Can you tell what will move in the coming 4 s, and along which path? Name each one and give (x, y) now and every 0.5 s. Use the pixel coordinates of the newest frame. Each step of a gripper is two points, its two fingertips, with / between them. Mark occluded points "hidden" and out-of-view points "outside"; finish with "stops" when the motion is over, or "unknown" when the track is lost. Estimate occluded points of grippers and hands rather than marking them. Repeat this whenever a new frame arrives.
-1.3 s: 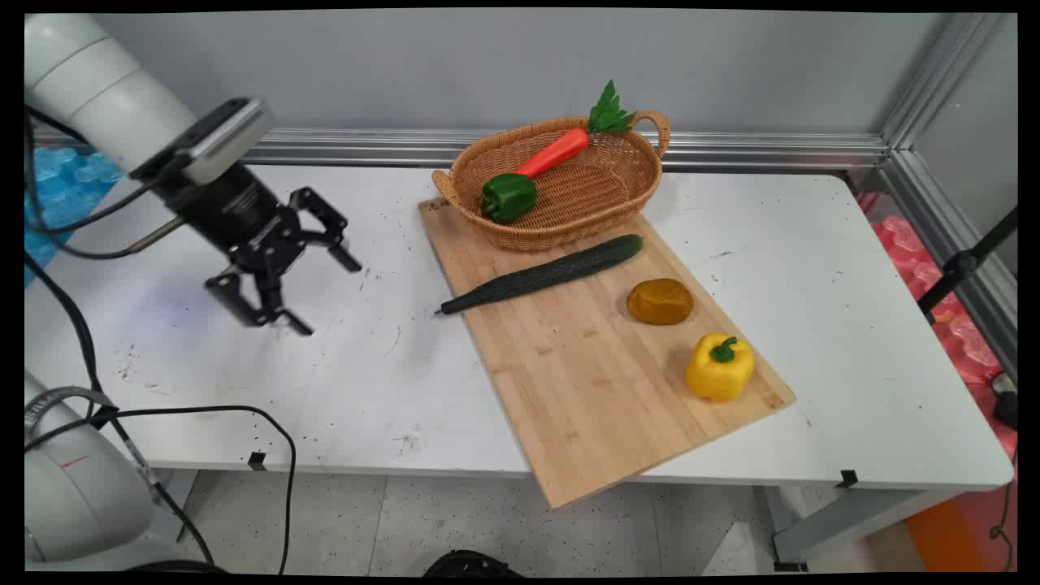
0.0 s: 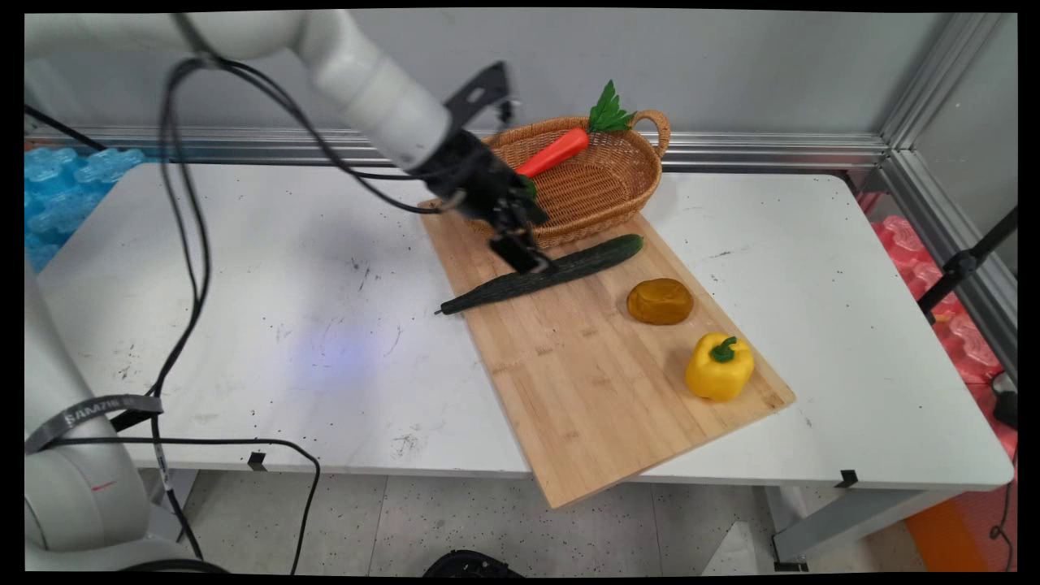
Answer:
brown potato: (660, 302) (660, 302) (660, 302) (658, 292) (657, 281) (641, 236) (603, 163) (577, 115) (574, 115)
robot gripper: (552, 271)/(543, 219) (601, 292)/(591, 241) (650, 314)/(640, 263) (655, 308)/(645, 263) (659, 301)/(649, 263) (649, 258)/(639, 221) (613, 184)/(603, 148) (591, 135)/(580, 102) (585, 135)/(577, 102)

